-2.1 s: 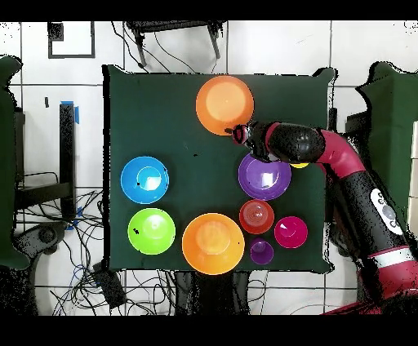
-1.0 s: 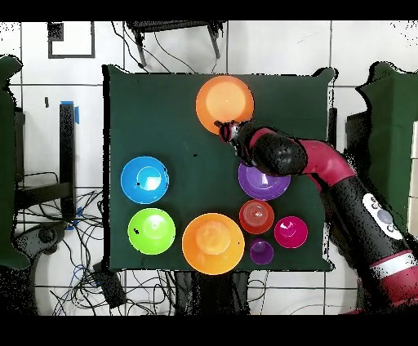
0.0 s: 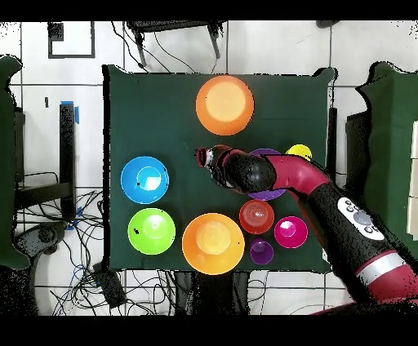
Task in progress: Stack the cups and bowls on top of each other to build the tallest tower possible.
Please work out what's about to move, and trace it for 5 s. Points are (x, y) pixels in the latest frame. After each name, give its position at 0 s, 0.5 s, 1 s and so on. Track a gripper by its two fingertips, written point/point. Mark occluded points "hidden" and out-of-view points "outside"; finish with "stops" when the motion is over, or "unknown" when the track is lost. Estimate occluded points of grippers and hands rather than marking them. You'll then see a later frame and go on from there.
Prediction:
gripper: (200, 150)/(212, 150) (204, 167)/(215, 168) (201, 175)/(212, 175) (206, 180)/(217, 181) (217, 191)/(228, 192) (226, 208)/(236, 209) (218, 213)/(229, 214) (212, 202)/(222, 201) (189, 177)/(201, 177) (163, 177)/(176, 178) (160, 184)/(172, 186)

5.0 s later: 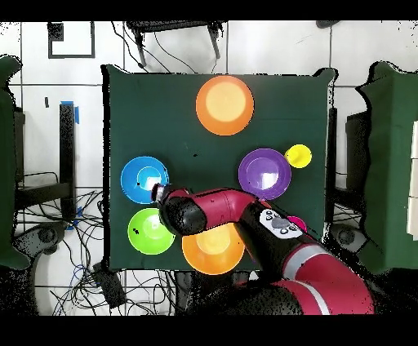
blue bowl: (145, 180) (154, 183) (164, 186) (164, 186) (160, 183) (158, 186) (156, 185) (156, 185) (154, 186) (148, 183) (146, 183)
gripper: (160, 184)/(172, 186) (174, 191)/(186, 193) (180, 192)/(191, 194) (181, 190)/(192, 192) (186, 178)/(197, 181) (182, 166)/(194, 170) (173, 163)/(184, 167) (166, 168)/(177, 172) (166, 175)/(177, 178) (169, 182)/(171, 183) (168, 183)/(168, 183)

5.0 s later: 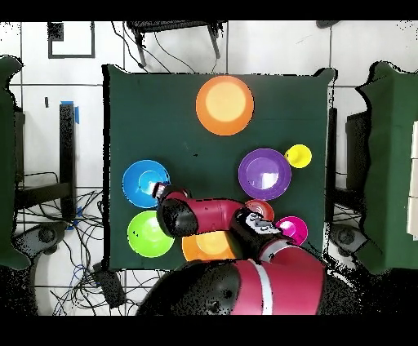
blue bowl: (146, 183) (149, 176) (160, 157) (186, 131) (208, 104) (218, 87) (222, 84) (228, 88) (231, 91) (227, 95) (214, 97)
gripper: (168, 183)/(168, 183) (171, 175)/(171, 175) (185, 157)/(185, 157) (212, 135)/(212, 135) (234, 111)/(234, 111) (238, 98)/(238, 98) (238, 96)/(238, 96) (246, 101)/(246, 101) (252, 102)/(252, 102) (246, 107)/(246, 107) (234, 107)/(234, 107)

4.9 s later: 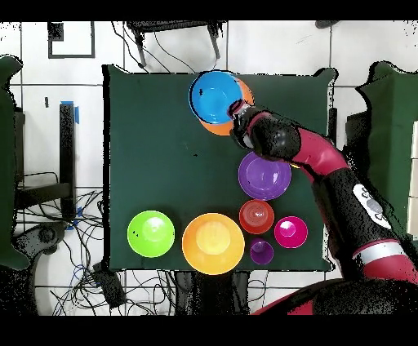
blue bowl: (216, 97) (206, 97) (212, 92) (216, 89) (217, 89) (225, 84) stops
gripper: (236, 107)/(236, 107) (229, 105)/(229, 105) (236, 98)/(236, 98) (239, 97)/(239, 97) (240, 97)/(240, 97) (248, 93)/(248, 93) (250, 92)/(250, 92) (249, 92)/(250, 92) (245, 89)/(254, 96) stops

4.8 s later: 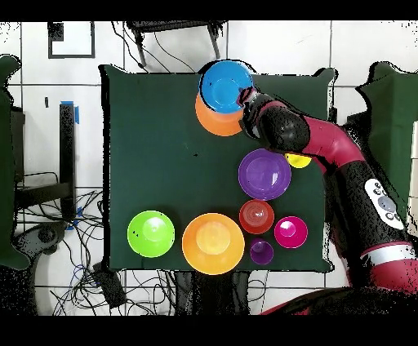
gripper: (245, 89)/(254, 97) (246, 88)/(255, 96) (243, 91)/(253, 99) (239, 103)/(249, 111) (242, 122)/(252, 130) (233, 143)/(243, 150) (213, 162)/(223, 168) (202, 171)/(213, 175) (194, 186)/(206, 191) (192, 206)/(203, 212) (192, 206)/(203, 212)

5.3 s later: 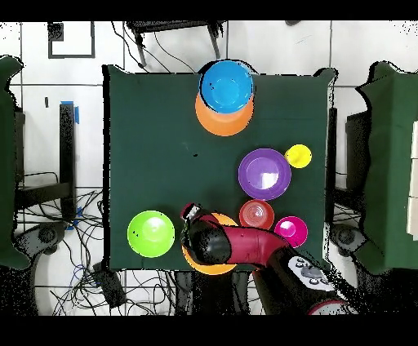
large light orange bowl: (213, 244) (213, 244) (213, 244) (213, 244) (213, 243) (216, 242) (219, 239) (219, 231) (216, 221) (213, 214) (212, 213)
gripper: (194, 205)/(204, 212) (201, 210)/(211, 218) (204, 213)/(213, 220) (207, 211)/(215, 219) (206, 207)/(214, 215) (205, 207)/(212, 215) (207, 208)/(211, 212) (209, 202)/(212, 205) (202, 194)/(204, 195) (199, 187)/(201, 189) (199, 186)/(201, 187)

